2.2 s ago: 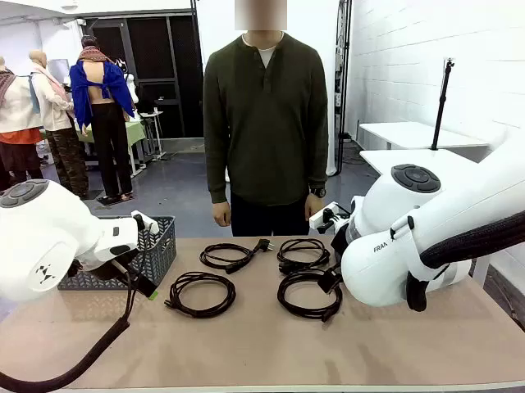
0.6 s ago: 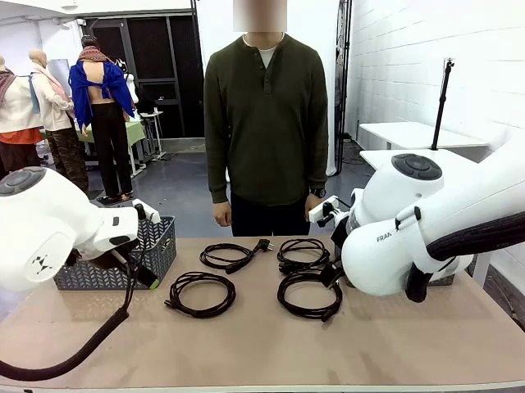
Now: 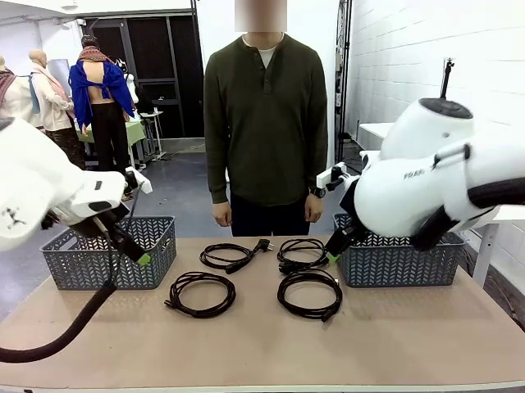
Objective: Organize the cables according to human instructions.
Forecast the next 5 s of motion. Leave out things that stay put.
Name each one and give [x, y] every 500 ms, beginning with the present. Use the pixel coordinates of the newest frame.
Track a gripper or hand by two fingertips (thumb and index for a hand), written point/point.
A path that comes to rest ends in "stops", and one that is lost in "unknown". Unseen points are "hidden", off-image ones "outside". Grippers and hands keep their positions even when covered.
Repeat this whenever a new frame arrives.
hand on the left: [229, 224]/[224, 226] [228, 224]/[223, 226] [227, 224]/[222, 226] [228, 224]/[223, 226] [235, 224]/[230, 226] [238, 222]/[233, 223] [239, 219]/[234, 220] [231, 223]/[226, 225] [226, 226]/[221, 227] stops
hand on the right: [307, 220]/[312, 222] [306, 220]/[311, 222] [305, 220]/[310, 222] [322, 219]/[328, 222] [356, 207]/[373, 209] [361, 206]/[382, 208] [358, 209]/[381, 211] [358, 208]/[379, 211] [357, 208]/[377, 211] [355, 208]/[374, 212] outside
robot's left gripper: [145, 262]/[124, 243] [126, 247]/[118, 229] [117, 253]/[115, 233] stops
robot's right gripper: [358, 240]/[332, 257] [366, 233]/[349, 250] [367, 232]/[356, 250] [370, 232]/[359, 251] [371, 232]/[359, 251] [370, 232]/[358, 251] [370, 232]/[358, 251] [370, 232]/[358, 251] [360, 232]/[358, 257] [355, 251]/[368, 273] [349, 253]/[363, 276]

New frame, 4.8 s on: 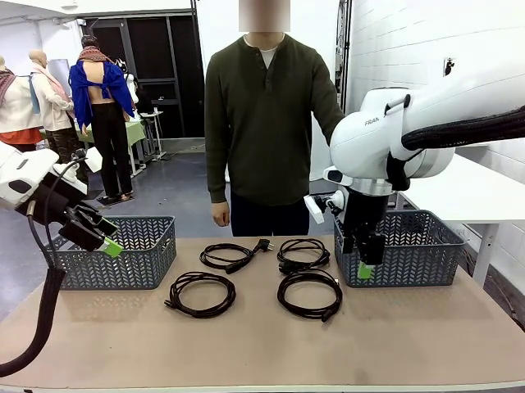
robot's right gripper: [348, 253]/[362, 276] [350, 254]/[365, 276] [348, 255]/[363, 278] [331, 262]/[351, 284] [332, 272]/[356, 291] [332, 270]/[356, 289] [325, 276]/[349, 296] [327, 280]/[352, 299] [323, 287]/[349, 305] [324, 292]/[350, 310] [325, 296]/[347, 311]

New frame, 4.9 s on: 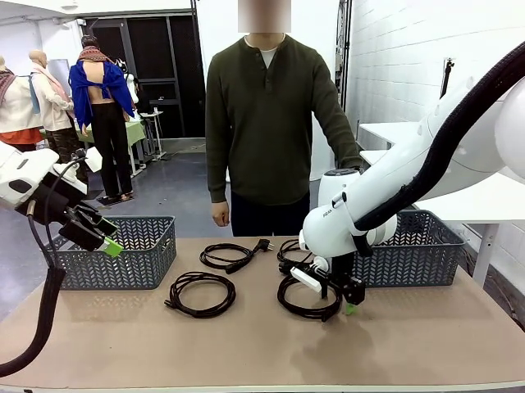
coiled black cable: [309, 295] [308, 293] [306, 291] [305, 284] [302, 257] [317, 220] [362, 202] [382, 206] [384, 205] [382, 214] [380, 223]
hand on the right: outside outside outside outside [350, 208]/[358, 211] [311, 216]/[316, 219] [310, 217]/[315, 215] stops
robot's right gripper: [324, 295]/[348, 312] [330, 298]/[341, 306] [332, 303]/[336, 305] [329, 297]/[333, 299] [327, 272]/[330, 274] [339, 236]/[342, 239] [378, 219]/[380, 221] [402, 221]/[405, 224] [400, 220]/[402, 222] [399, 222]/[401, 225] [390, 234]/[392, 236]

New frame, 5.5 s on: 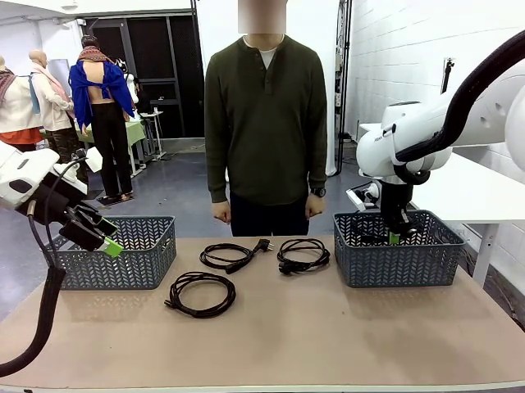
coiled black cable: [377, 232] [379, 239] [381, 247] [382, 255] stops
hand on the left: [228, 222]/[223, 221] [228, 222]/[223, 221] [229, 222]/[224, 221] [229, 222]/[224, 221] [229, 222]/[224, 222] [230, 222]/[225, 222] [230, 222]/[225, 222] [221, 222]/[215, 223] [182, 219]/[172, 223] [159, 209]/[140, 214] [159, 208]/[141, 215]
hand on the right: [307, 218]/[312, 216] [307, 218]/[312, 216] [307, 218]/[312, 216] [307, 218]/[312, 216] [307, 218]/[312, 216] [308, 219]/[313, 216] [308, 218]/[313, 216] [307, 218]/[312, 216] [309, 218]/[314, 216] [318, 217]/[323, 215] [324, 218]/[329, 217]
robot's right gripper: [391, 239]/[393, 242] [386, 233]/[393, 242] [382, 216]/[395, 232] [382, 214]/[395, 230] [378, 209]/[386, 225] [373, 211]/[376, 229] [363, 235]/[366, 258] [363, 238]/[367, 262] stops

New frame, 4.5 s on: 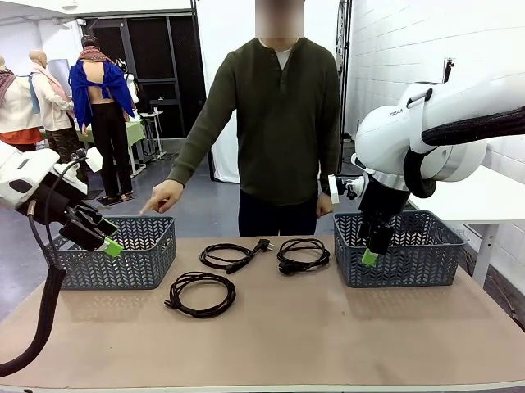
hand on the right: [318, 217]/[323, 215] [324, 218]/[329, 217] [329, 219]/[334, 218] [318, 219]/[323, 218] [312, 218]/[317, 219] [308, 217]/[313, 219] stops
robot's left gripper: [118, 252]/[114, 233] [118, 252]/[114, 233] [118, 252]/[114, 233] [122, 254]/[120, 234] [136, 254]/[145, 232] [149, 259]/[160, 235] [151, 259]/[162, 235] [151, 259]/[162, 235] [171, 280]/[183, 253] [178, 308]/[191, 280] [180, 322]/[194, 295]

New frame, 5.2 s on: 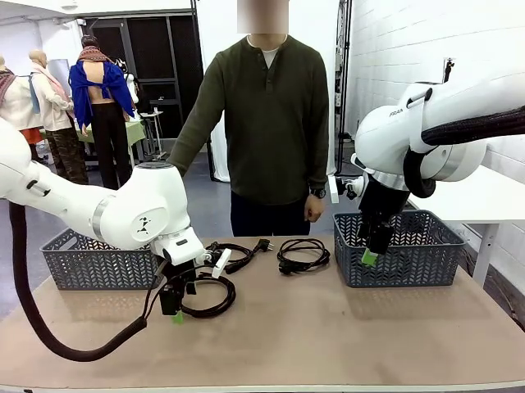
coiled black cable: [201, 295] [201, 295] [201, 295] [201, 295] [201, 295] [195, 292] [189, 276] [178, 242] [150, 221] [127, 221] [125, 226]
hand on the left: outside outside outside outside outside outside outside [207, 220]/[200, 223] [230, 224]/[225, 225] stops
robot's left gripper: [180, 324]/[194, 297] [183, 325]/[195, 299] [185, 325]/[197, 300] [186, 329]/[196, 307] [190, 323]/[195, 313] [191, 319]/[192, 315] [182, 300]/[183, 297] [175, 256]/[177, 253] [140, 233]/[142, 231] [118, 236]/[120, 233] [118, 243]/[119, 241]

